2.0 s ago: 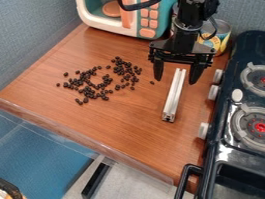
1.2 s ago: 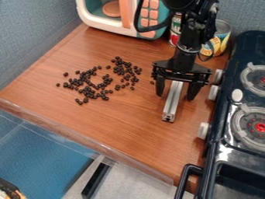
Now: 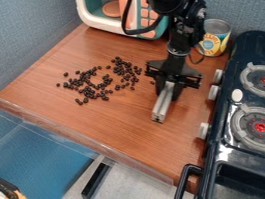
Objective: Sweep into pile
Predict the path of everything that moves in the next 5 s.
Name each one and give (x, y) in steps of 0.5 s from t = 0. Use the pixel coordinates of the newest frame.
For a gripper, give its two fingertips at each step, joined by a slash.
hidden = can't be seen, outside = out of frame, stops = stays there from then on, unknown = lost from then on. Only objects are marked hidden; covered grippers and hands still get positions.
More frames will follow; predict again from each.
silver aluminum bar: (166, 95) (134, 78) (112, 69) (99, 65) (84, 61) (84, 64) (109, 69) (123, 89) (123, 96) (102, 86) (82, 79)
black beans: (102, 81) (100, 80) (91, 79) (84, 78) (76, 78) (72, 78) (72, 77) (72, 77) (71, 77) (69, 77) (62, 75)
black robot gripper: (159, 96)/(174, 100) (129, 79)/(143, 83) (107, 71)/(121, 75) (92, 68)/(107, 70) (76, 64)/(92, 65) (77, 69)/(93, 69) (102, 72)/(118, 72) (117, 91)/(132, 93) (117, 97)/(132, 101) (97, 87)/(112, 91) (78, 81)/(92, 85)

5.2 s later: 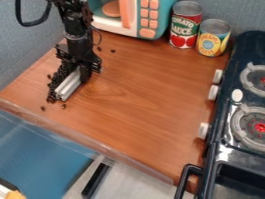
silver aluminum bar: (74, 77) (82, 74) (89, 72) (99, 69) (118, 64) (136, 59) (134, 54) (115, 51) (98, 50) (95, 49) (92, 49)
black robot gripper: (70, 78)/(84, 82) (77, 75)/(92, 79) (83, 72)/(99, 77) (93, 70)/(109, 73) (111, 66)/(126, 69) (129, 63)/(144, 64) (127, 59)/(141, 59) (108, 56)/(122, 55) (91, 55)/(105, 54) (89, 55)/(102, 52) (85, 56)/(97, 51)

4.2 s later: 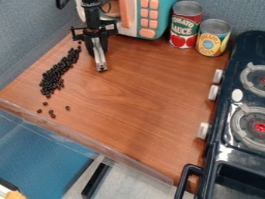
silver aluminum bar: (97, 49) (94, 49) (90, 49) (85, 52) (76, 60) (76, 59) (89, 59) (103, 83) (95, 91) (73, 95) (59, 88)
black beans: (57, 75) (57, 75) (57, 76) (56, 76) (54, 77) (53, 78) (53, 78) (53, 78) (53, 78) (53, 77) (51, 76)
black robot gripper: (91, 55)/(105, 53) (87, 55)/(100, 52) (84, 56)/(95, 50) (79, 59)/(90, 52) (72, 68)/(82, 59) (70, 67)/(81, 59) (81, 66)/(94, 59) (96, 86)/(111, 85) (89, 93)/(104, 96) (67, 95)/(82, 99) (55, 88)/(69, 93)

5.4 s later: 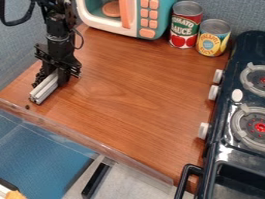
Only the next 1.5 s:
silver aluminum bar: (51, 81) (59, 84) (94, 84) (137, 98)
black robot gripper: (48, 81)/(62, 86) (55, 82)/(70, 87) (89, 84)/(105, 88) (130, 100)/(146, 104)

